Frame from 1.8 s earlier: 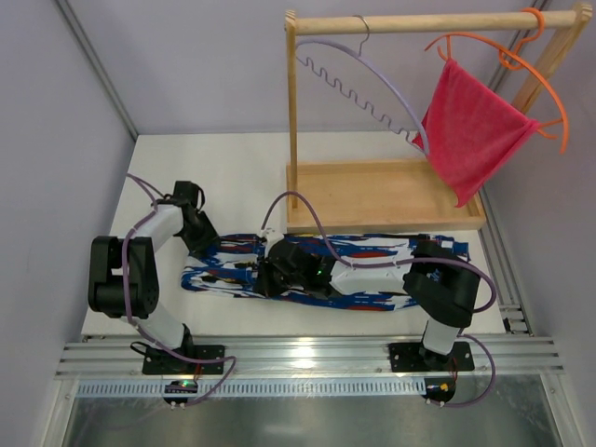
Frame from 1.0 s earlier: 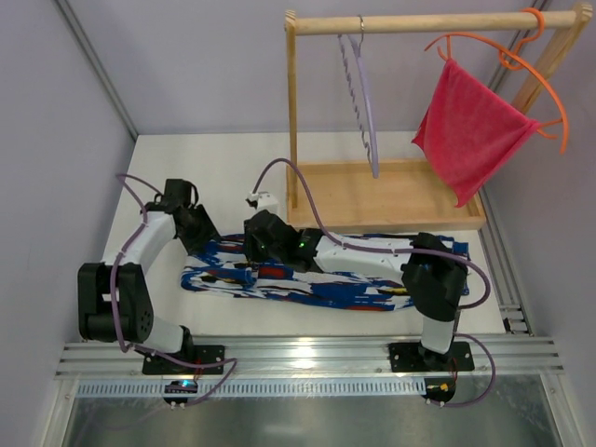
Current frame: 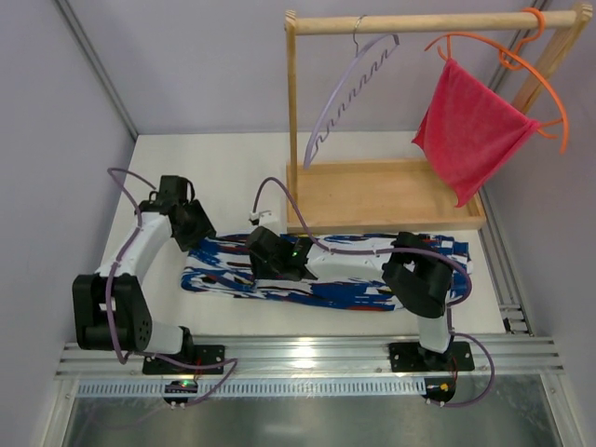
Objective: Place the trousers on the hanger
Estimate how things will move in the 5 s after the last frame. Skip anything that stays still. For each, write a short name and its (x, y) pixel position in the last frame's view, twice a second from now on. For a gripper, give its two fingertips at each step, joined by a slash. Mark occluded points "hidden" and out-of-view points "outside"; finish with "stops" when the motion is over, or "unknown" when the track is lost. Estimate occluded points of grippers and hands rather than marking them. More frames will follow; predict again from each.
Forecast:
blue patterned trousers: (325, 269) (325, 269) (325, 269) (325, 269) (325, 269) (325, 269) (325, 269) (328, 269) (335, 269) (339, 270) (342, 270)
lilac plastic hanger: (348, 91) (352, 96) (352, 98) (358, 96) stops
robot's left gripper: (200, 246)/(214, 237) (203, 280)/(217, 268) (194, 260)/(209, 247) (182, 258)/(198, 245) (182, 268)/(197, 255) (183, 270)/(199, 258) (185, 271)/(200, 258) (181, 248)/(199, 234) (206, 256)/(228, 243) (229, 258)/(250, 248) (240, 271)/(260, 262)
robot's right gripper: (254, 269)/(266, 265) (251, 263)/(266, 262) (252, 261)/(262, 260) (257, 255)/(257, 255) (252, 250)/(259, 248) (248, 262)/(267, 260) (242, 265)/(258, 265) (261, 265)/(261, 265) (325, 263)/(327, 263) (320, 264)/(334, 262) (325, 291)/(326, 291)

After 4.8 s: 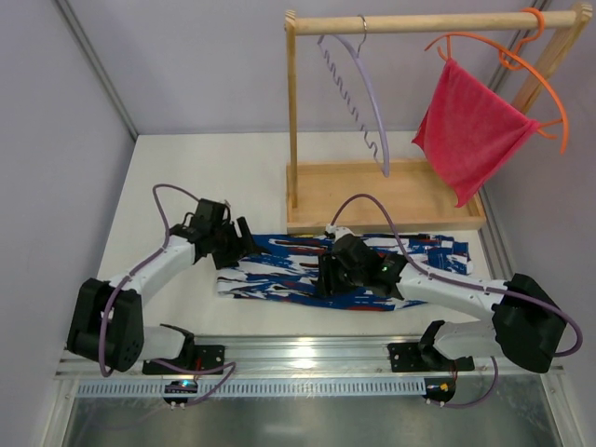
blue patterned trousers: (342, 270) (342, 270) (342, 270) (342, 270) (342, 270) (342, 270) (340, 269) (334, 269) (325, 271) (326, 272) (336, 271)
robot's left gripper: (240, 263)/(260, 254) (240, 271)/(260, 262) (234, 268)/(256, 258) (230, 273)/(252, 263) (224, 257)/(247, 247) (215, 256)/(237, 244) (220, 266)/(233, 259) (222, 264)/(222, 264) (194, 267)/(208, 260) (193, 253)/(214, 243) (213, 257)/(234, 245)
robot's right gripper: (316, 289)/(329, 286) (337, 288)/(337, 288) (296, 273)/(301, 272) (270, 293)/(274, 291) (274, 285)/(287, 280) (318, 269)/(341, 269) (310, 267)/(330, 267) (308, 265)/(318, 265) (290, 266)/(290, 266) (313, 260)/(313, 260) (376, 251)/(376, 251)

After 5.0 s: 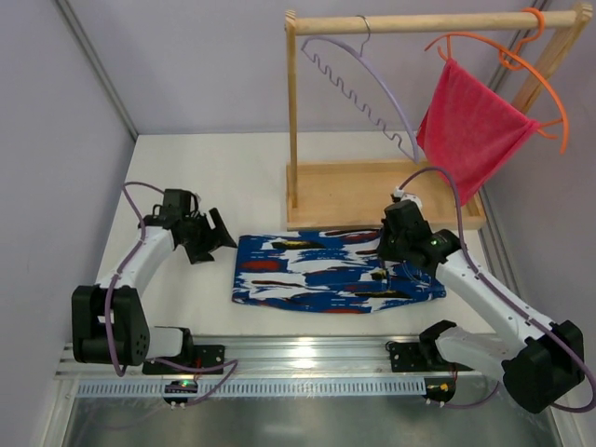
blue patterned trousers: (337, 271) (345, 270) (346, 271) (344, 270) (335, 268) (330, 268) (336, 271) (341, 274) (326, 273) (311, 273) (295, 272)
lilac plastic hanger: (363, 91) (360, 93) (360, 94) (361, 94) (360, 96) (358, 97) (353, 98) (352, 98) stops
robot's left gripper: (215, 258)/(236, 245) (232, 261)/(250, 248) (249, 261)/(267, 248) (257, 266)/(259, 264) (224, 264)/(238, 257) (227, 262)/(247, 252) (236, 262)/(255, 252) (246, 263)/(260, 254) (227, 261)/(227, 261) (197, 264)/(211, 252) (196, 255)/(210, 243)
robot's right gripper: (380, 251)/(380, 251) (405, 250)/(405, 250) (417, 251)/(417, 251) (415, 249)/(415, 249) (388, 254)/(388, 255) (406, 240)/(406, 240) (423, 253)/(424, 254) (423, 246)/(435, 253) (389, 245)/(403, 249) (378, 249)/(391, 253) (373, 266)/(386, 270)

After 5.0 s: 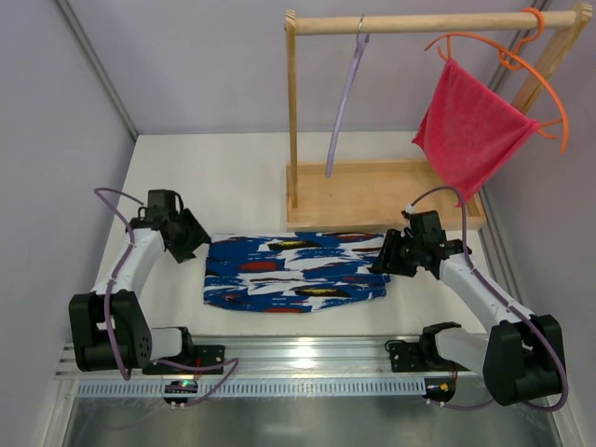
robot's left gripper: (196, 255)/(210, 243) (198, 257)/(212, 245) (201, 264)/(215, 251) (196, 258)/(211, 245) (220, 273)/(234, 260) (214, 269)/(228, 255) (214, 251)/(227, 238) (203, 217)/(224, 197) (214, 237)/(235, 220) (221, 242)/(240, 227) (222, 241)/(241, 226)
robot's right gripper: (373, 266)/(386, 270) (372, 265)/(384, 269) (378, 272)/(378, 272) (385, 260)/(394, 263) (322, 277)/(328, 279) (334, 279)/(340, 280) (361, 268)/(369, 272) (375, 184)/(401, 195) (356, 99)/(392, 111) (324, 105)/(363, 111) (347, 120)/(363, 120)

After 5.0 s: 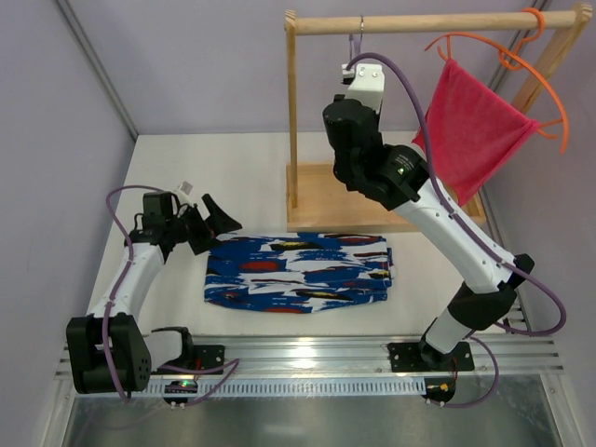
lilac plastic hanger: (354, 99) (361, 96) (368, 93) (374, 103) (375, 90) (386, 116) (366, 186) (340, 244) (333, 252) stops
pink-red towel: (471, 129) (472, 126) (473, 122) (475, 130) (471, 120) (476, 128) (471, 129) (467, 134) (469, 141) (464, 132) (462, 143)
orange plastic hanger: (508, 75) (506, 70) (505, 66) (509, 78) (506, 73) (508, 80) (508, 82) (506, 83) (504, 84) (499, 82) (497, 84)
robot's left gripper: (222, 241)/(241, 226) (222, 241)/(241, 226) (224, 241)/(242, 224) (225, 242)/(242, 225) (225, 242)/(242, 224) (226, 242)/(242, 224) (230, 244)/(247, 227) (272, 240)/(288, 229) (302, 241)/(315, 230) (315, 235)/(328, 224) (316, 236)/(329, 225)
robot's right gripper: (348, 119)/(362, 120) (356, 107)/(360, 107) (370, 96)/(374, 97) (379, 115)/(383, 115) (381, 93)/(385, 93) (413, 120)/(417, 119) (370, 211)/(373, 211) (345, 268)/(347, 268) (337, 283)/(340, 282) (334, 274)/(345, 272) (333, 246)/(345, 245)

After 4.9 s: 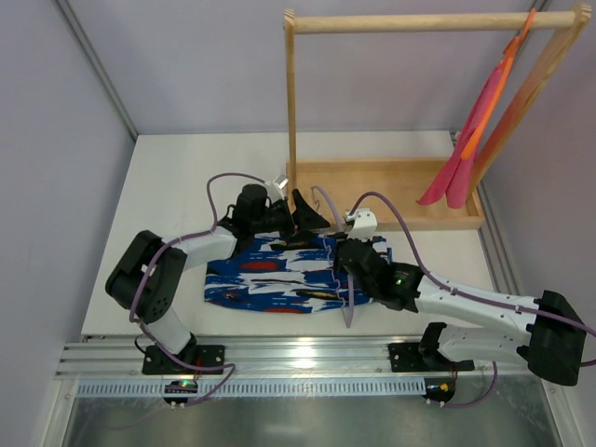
blue patterned trousers: (297, 272) (297, 272) (297, 272) (297, 272) (297, 272) (289, 273) (274, 273) (267, 273) stops
lilac plastic hanger: (337, 253) (335, 253) (330, 256) (324, 259) (319, 263) (315, 258) (298, 251) (286, 256) (282, 266) (279, 273) (271, 277)
robot's left gripper: (316, 236)/(329, 225) (313, 238)/(327, 227) (225, 231)/(246, 215) (201, 269)/(221, 252) (210, 266)/(218, 259) (209, 265)/(209, 265) (183, 274)/(183, 274) (182, 275)/(183, 273) (173, 251)/(184, 232) (242, 237)/(253, 224) (228, 222)/(244, 208)
robot's right gripper: (334, 249)/(345, 247) (331, 243)/(336, 242) (331, 242)/(333, 242) (320, 251)/(321, 252) (321, 252)/(322, 253) (308, 245)/(309, 245) (272, 238)/(273, 238) (251, 231)/(252, 231) (263, 255)/(264, 255) (273, 252)/(279, 253) (249, 266)/(261, 260)

